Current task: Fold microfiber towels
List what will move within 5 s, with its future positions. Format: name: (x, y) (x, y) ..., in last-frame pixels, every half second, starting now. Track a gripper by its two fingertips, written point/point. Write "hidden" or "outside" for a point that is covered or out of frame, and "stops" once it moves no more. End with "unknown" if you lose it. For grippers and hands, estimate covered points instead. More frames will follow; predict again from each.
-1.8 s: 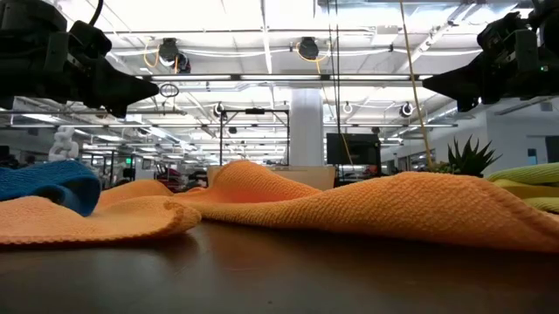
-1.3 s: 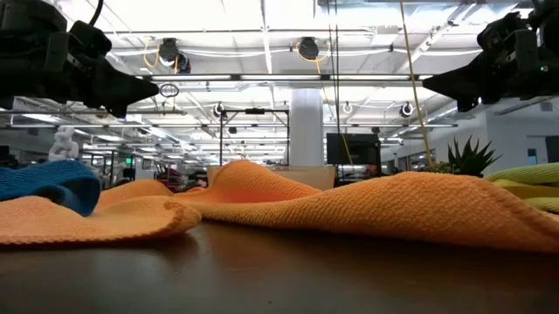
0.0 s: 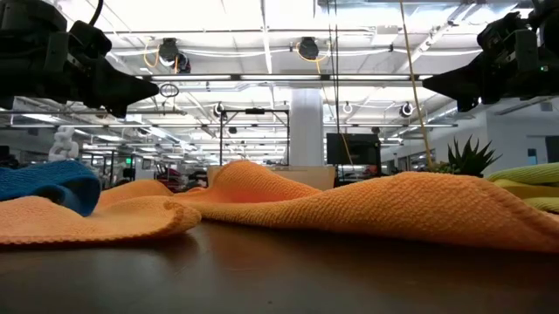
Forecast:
right gripper: (423, 83)/(425, 85) (423, 83)/(425, 85) (423, 83)/(425, 85) (423, 83)/(425, 85) (423, 83)/(425, 85) (423, 83)/(425, 85) (423, 74)/(425, 76) (423, 46)/(424, 48) (408, 67)/(408, 69) (395, 69)/(395, 72) (373, 91)/(373, 93)

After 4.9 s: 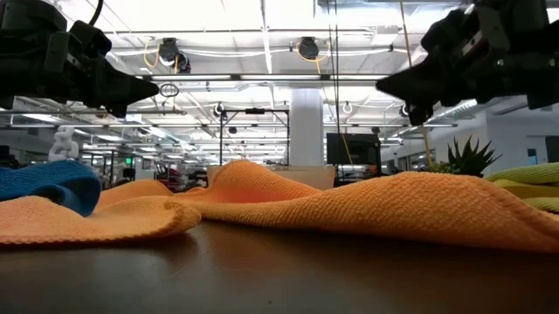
orange microfiber towel: (381, 205) (381, 205) (381, 205) (381, 205) (381, 205) (381, 205) (379, 203) (370, 194) stops
left gripper: (159, 89)/(157, 91) (159, 89)/(157, 91) (159, 89)/(157, 91) (159, 89)/(157, 91) (159, 89)/(157, 91) (159, 89)/(157, 91) (159, 85)/(157, 87) (156, 67)/(156, 72) (142, 41)/(142, 45) (203, 55)/(202, 58) (206, 103)/(209, 103)
right gripper: (376, 84)/(377, 86) (358, 119)/(358, 119) (348, 150)/(348, 148) (342, 180)/(341, 177) (367, 196)/(365, 190) (383, 198)/(380, 194) (375, 183)/(375, 181) (340, 115)/(339, 113) stops

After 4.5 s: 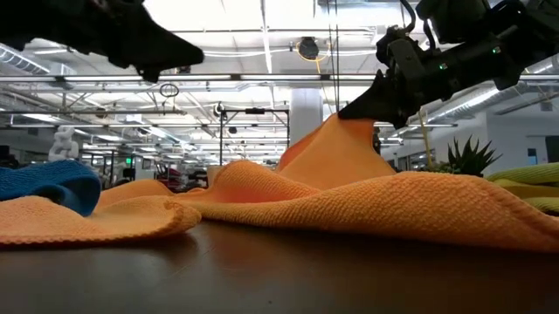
left gripper: (203, 55)/(202, 58) (206, 103)/(209, 103) (210, 152)/(216, 148) (215, 183)/(222, 177) (221, 189)/(228, 183) (226, 196)/(233, 189) (230, 170)/(234, 166) (228, 180)/(231, 172) (228, 198)/(233, 188) (229, 199)/(236, 191) (229, 198)/(233, 193)

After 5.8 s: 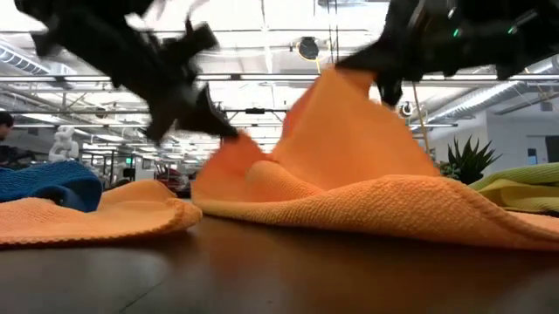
orange microfiber towel: (355, 177) (320, 124) (255, 87) (280, 63) (285, 75) (319, 99) (308, 138) (303, 163) (306, 167) (310, 176) (317, 186)
left gripper: (235, 135)/(238, 133) (196, 0)/(199, 0) outside outside outside outside outside (220, 88)/(223, 85) (217, 95)/(221, 92) (188, 114)/(192, 110) (162, 154)/(167, 149)
right gripper: (336, 65)/(335, 64) outside outside outside outside outside outside (369, 73)/(366, 70) (365, 79)/(362, 76) (379, 100)/(376, 96) (396, 136)/(392, 131)

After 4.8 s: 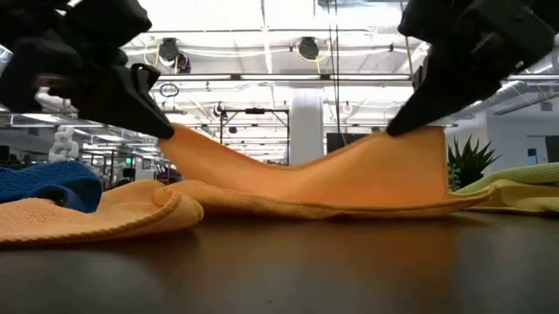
orange microfiber towel: (314, 185) (321, 188) (325, 186) (334, 200) (336, 204) stops
left gripper: (168, 137)/(172, 132) (155, 180)/(159, 174) (151, 176)/(166, 161) (141, 136)/(171, 134) (192, 124)/(207, 121) (229, 124)/(232, 119) (238, 123)/(241, 118) (249, 118)/(252, 112) (261, 110)/(265, 105) (274, 103)/(278, 97) (275, 109)/(278, 104)
right gripper: (391, 134)/(388, 130) (404, 138)/(399, 133) (425, 134)/(420, 129) (485, 163)/(465, 166) (442, 168)/(431, 167) (410, 182)/(406, 179) (413, 196)/(409, 192) (413, 193)/(408, 189) (409, 187)/(403, 182) (405, 181)/(398, 174) (400, 190)/(393, 183)

